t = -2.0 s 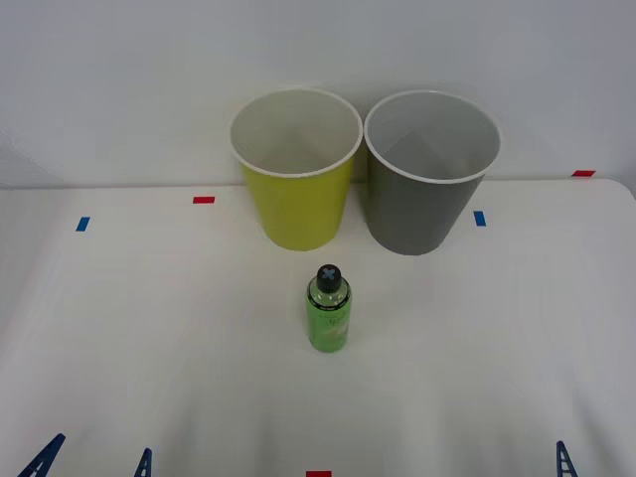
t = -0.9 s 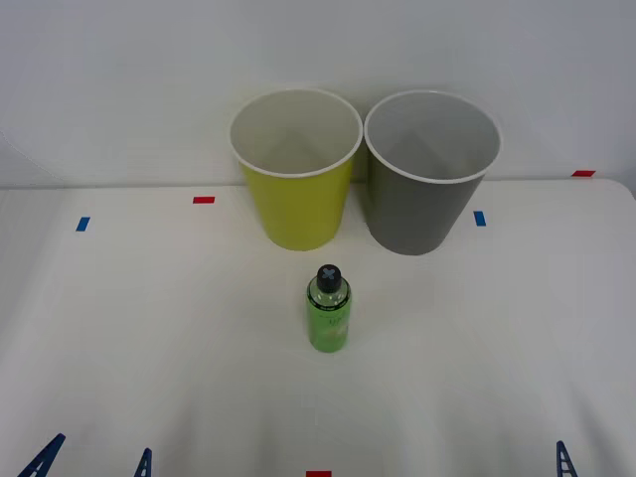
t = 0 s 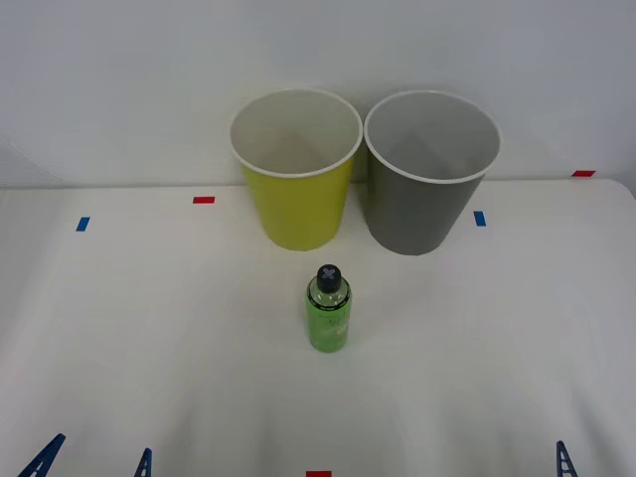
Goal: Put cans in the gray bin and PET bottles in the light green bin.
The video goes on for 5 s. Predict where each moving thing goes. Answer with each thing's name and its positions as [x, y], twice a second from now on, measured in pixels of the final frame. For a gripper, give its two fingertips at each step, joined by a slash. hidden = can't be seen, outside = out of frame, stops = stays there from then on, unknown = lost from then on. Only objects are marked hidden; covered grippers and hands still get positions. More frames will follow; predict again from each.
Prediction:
robot's left gripper: [144, 454]/[64, 439] [156, 467]/[78, 446] [189, 458]/[122, 416] [212, 434]/[150, 391] [271, 405]/[216, 359] [291, 382]/[239, 333] [323, 355]/[272, 306] [345, 335]/[295, 289] [363, 323]/[312, 279] [368, 315]/[317, 272] [371, 306]/[326, 270]

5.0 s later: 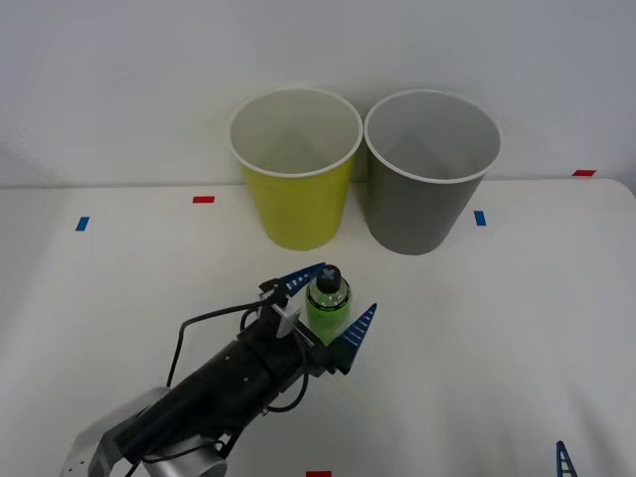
green PET bottle with black cap: [329, 310] [326, 308] [303, 299] [227, 264] [161, 210] [143, 150] [203, 97] [263, 44] [285, 37] [294, 39] [299, 92]
robot's left gripper: [371, 306]/[326, 270] [350, 292]/[340, 284] [329, 284]/[319, 276] [236, 246]/[225, 239] [184, 204]/[171, 198] [165, 118]/[150, 111] [217, 50]/[204, 44] [292, 9]/[278, 3] [311, 19]/[298, 15] [315, 20]/[303, 17] [327, 17]/[289, 6]

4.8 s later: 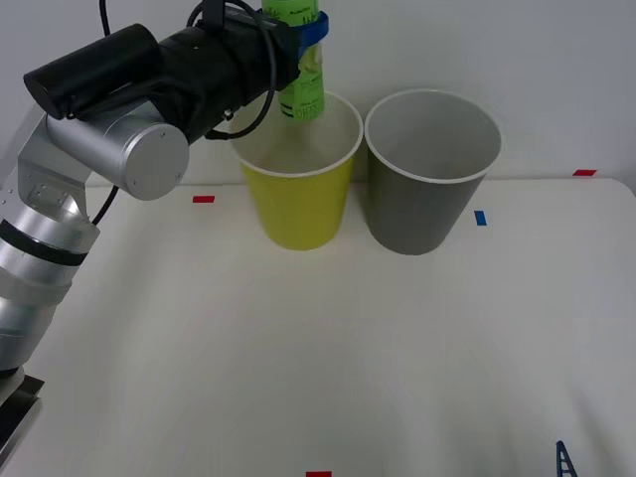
green PET bottle with black cap: [296, 38] [305, 174] [305, 183] stops
robot's left gripper: [317, 17]/[302, 13] [336, 15]/outside [304, 2]/outside [229, 118]/[154, 95] [202, 212]/[132, 196] [200, 247]/[129, 232] [202, 347]/[134, 329] [194, 379]/[124, 357] [155, 416]/[76, 402] [142, 442]/[62, 432] [142, 443]/[62, 432]

